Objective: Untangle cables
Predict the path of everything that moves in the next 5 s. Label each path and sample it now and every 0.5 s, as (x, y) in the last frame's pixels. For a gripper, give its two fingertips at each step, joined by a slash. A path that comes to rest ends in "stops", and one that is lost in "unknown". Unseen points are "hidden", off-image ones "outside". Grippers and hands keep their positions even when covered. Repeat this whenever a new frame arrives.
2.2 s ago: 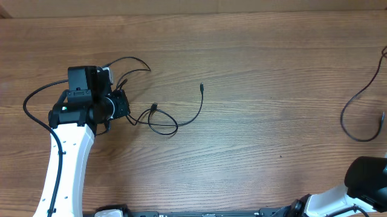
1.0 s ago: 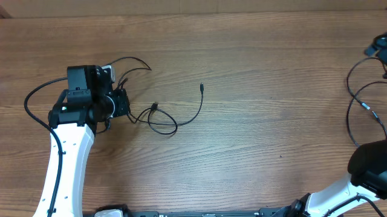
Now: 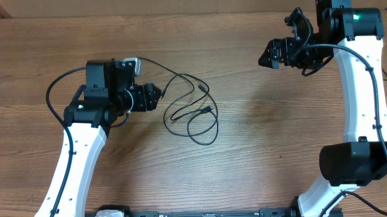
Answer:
short black USB cable: (193, 111) (193, 111) (193, 111) (193, 111) (195, 110) (214, 99) (278, 51) (293, 51) (248, 27) (248, 30) (267, 31)
long thin black cable: (177, 95) (174, 95) (174, 95) (174, 95) (174, 95) (178, 93) (198, 87) (202, 84) (186, 82) (190, 81) (194, 79)
robot's left gripper: (140, 94)/(158, 93) (121, 103)/(140, 101) (120, 104)/(139, 102) (121, 105)/(138, 103) (121, 105)/(138, 103) (121, 105)/(138, 103) (121, 105)/(138, 103) (121, 105)/(138, 103) (121, 105)/(138, 103) (124, 105)/(141, 103) (124, 105)/(141, 103)
robot's right gripper: (261, 63)/(289, 64) (240, 74)/(268, 77) (201, 91)/(227, 100) (195, 100)/(210, 107) (191, 105)/(193, 106) (227, 89)/(227, 89) (315, 7)/(315, 7) outside outside outside outside

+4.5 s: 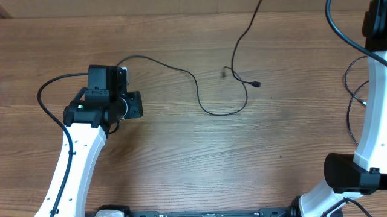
short black USB cable: (248, 30) (267, 31) (283, 34) (290, 46) (321, 51) (355, 94) (362, 98) (362, 101) (363, 105) stops
robot's right gripper: outside outside outside outside (385, 8)/(385, 8) outside outside outside (333, 43)/(355, 63) (228, 67)/(254, 62) (207, 94)/(218, 89)

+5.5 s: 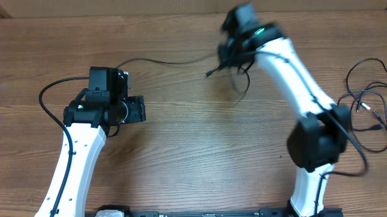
long thin black cable: (197, 68) (345, 48) (374, 70) (362, 86) (334, 86) stops
robot's left gripper: (123, 111)/(144, 108) (124, 111)/(143, 108) (124, 111)/(143, 109) (124, 111)/(144, 109) (124, 107)/(145, 105) (134, 100)/(161, 101) (109, 148)/(140, 141) (101, 142)/(135, 137) (95, 141)/(131, 138) (97, 149)/(133, 145) (97, 149)/(133, 145)
robot's right gripper: (226, 57)/(226, 57) outside (377, 42)/(377, 42) (377, 57)/outside (363, 55)/(386, 80) (283, 63)/(311, 72) (253, 84)/(284, 89) (266, 97)/(299, 103) (283, 111)/(318, 115) (283, 115)/(317, 119) (283, 115)/(317, 119)

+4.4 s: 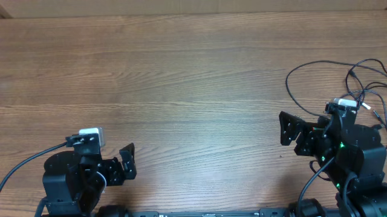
robot's left gripper: (97, 148)/(133, 145) (97, 149)/(133, 145) (97, 149)/(133, 145) (97, 149)/(133, 146) (97, 149)/(133, 146) (97, 149)/(133, 146) (97, 149)/(133, 146) (97, 149)/(133, 146) (97, 149)/(133, 146) (97, 149)/(133, 146) (100, 140)/(135, 139)
robot's right gripper: (283, 115)/(317, 119) (283, 115)/(317, 119) (295, 111)/(330, 117) (307, 113)/(340, 118) (299, 113)/(330, 114) (285, 119)/(315, 122) (281, 120)/(312, 121) stops

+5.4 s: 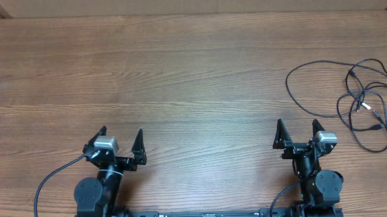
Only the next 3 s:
robot's left gripper: (107, 128)/(140, 130) (100, 122)/(134, 123) (104, 127)/(137, 128) stops

